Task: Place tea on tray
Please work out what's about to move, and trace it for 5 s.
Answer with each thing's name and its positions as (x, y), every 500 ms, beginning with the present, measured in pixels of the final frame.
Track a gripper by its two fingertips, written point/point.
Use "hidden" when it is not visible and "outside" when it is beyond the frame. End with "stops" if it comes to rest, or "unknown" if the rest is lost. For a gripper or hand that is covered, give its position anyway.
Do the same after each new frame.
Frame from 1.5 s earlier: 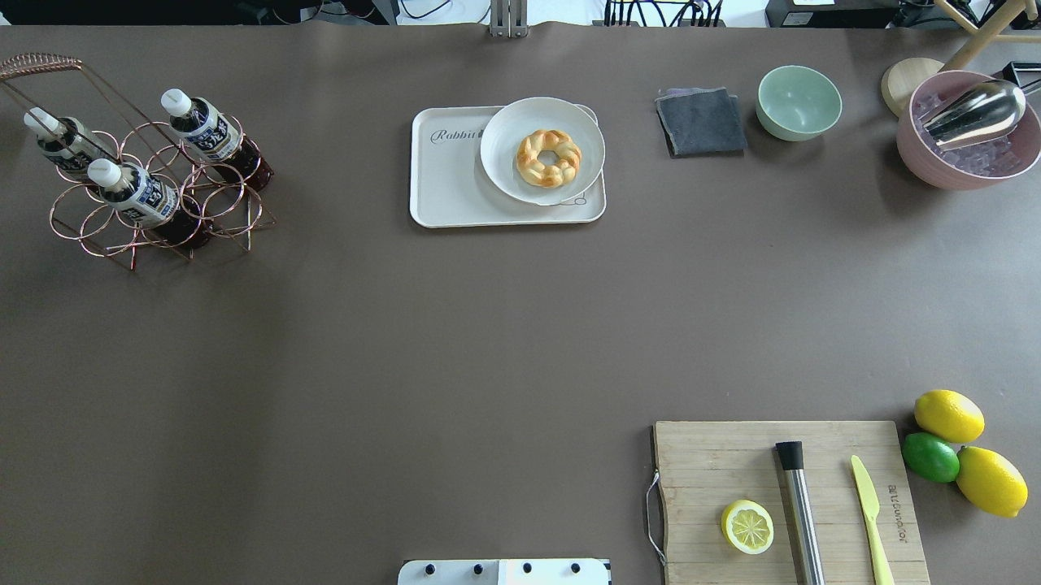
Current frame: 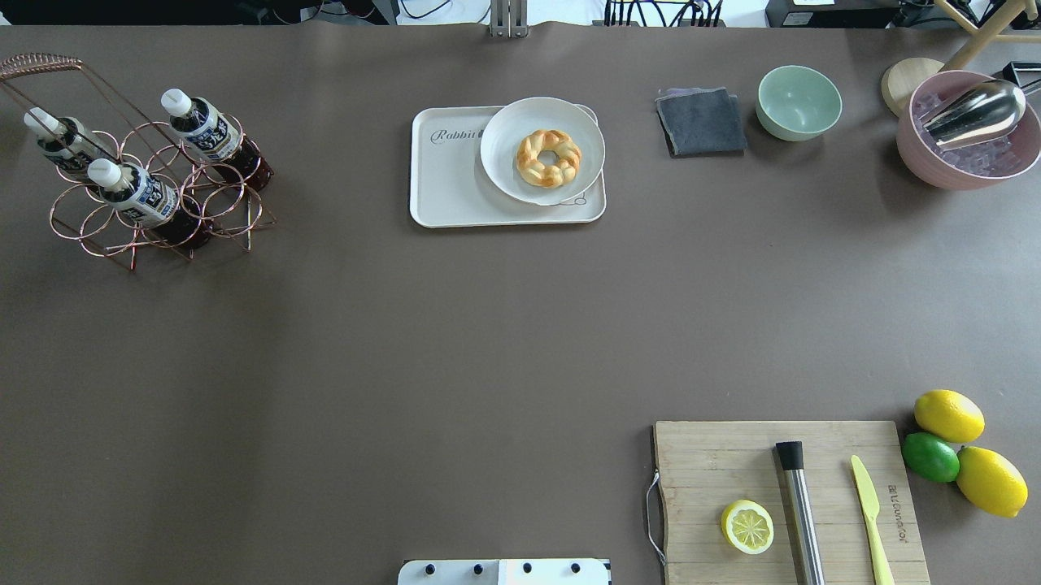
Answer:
robot's left gripper: outside outside outside outside outside outside outside outside/(49, 227) (42, 207)/(108, 216) (70, 181)/(134, 192) (77, 177)/(137, 188)

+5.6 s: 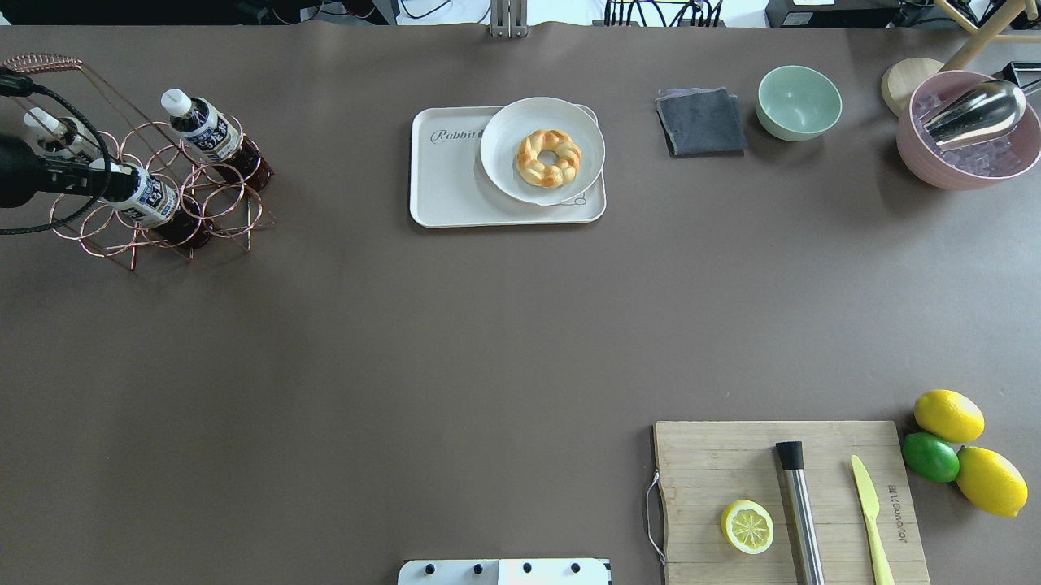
tea bottle with white cap: (156, 206) (153, 200) (151, 194) (130, 180) (146, 176) (208, 188) (374, 239) (458, 282) (484, 307) (510, 332) (508, 333)
robot's left gripper: (83, 175)/(132, 184) (97, 172)/(131, 179) (94, 153)/(117, 156) (38, 119)/(62, 121) outside (103, 115)/(131, 113) (339, 184)/(371, 183) (468, 258)/(498, 258) (497, 293)/(524, 294) stops

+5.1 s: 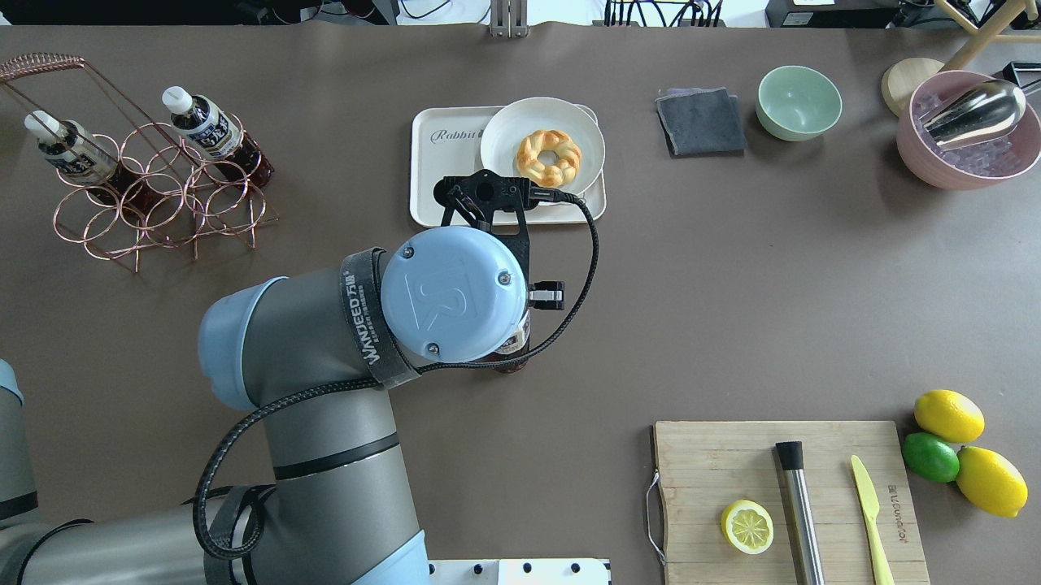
robot's left gripper: (485, 295)/(523, 296) (441, 280)/(519, 282) (349, 207)/(431, 211) (253, 175)/(336, 186) (188, 170)/(268, 185) (132, 165)/(211, 185) (108, 180)/(181, 201) (106, 186)/(178, 207) stops
robot's right gripper: outside outside (1026, 215)/outside (798, 239)/(869, 243) (638, 262)/(712, 265) (529, 268)/(600, 275) (497, 291)/(568, 296) (479, 319)/(546, 322) (472, 317)/(533, 319) (479, 310)/(531, 311) (489, 305)/(517, 306)

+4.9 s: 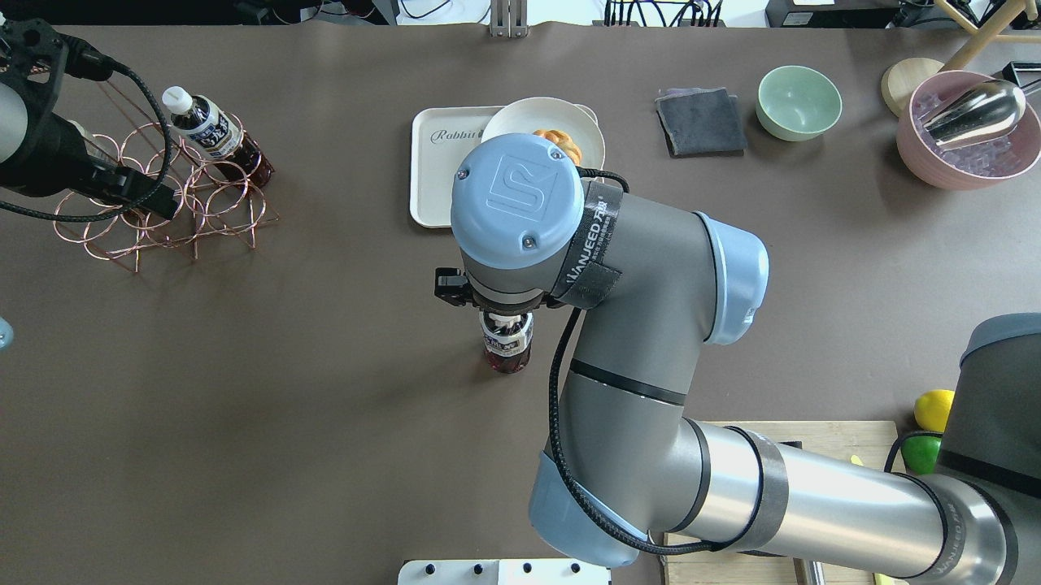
tea bottle with white cap: (507, 333) (503, 330) hidden hidden hidden hidden hidden hidden (446, 130) stops
robot's left gripper: (101, 191)/(173, 212) (102, 188)/(173, 208) (9, 159)/(82, 176) outside outside outside outside outside outside outside outside
robot's right gripper: (489, 306)/(519, 307) (488, 273)/(515, 274) (450, 161)/(477, 163) (429, 83)/(454, 87) (427, 79)/(451, 83) (425, 86)/(449, 89) (424, 85)/(450, 88) (404, 53)/(470, 61) (561, 0)/(636, 6) (789, 63)/(854, 57) (994, 96)/outside

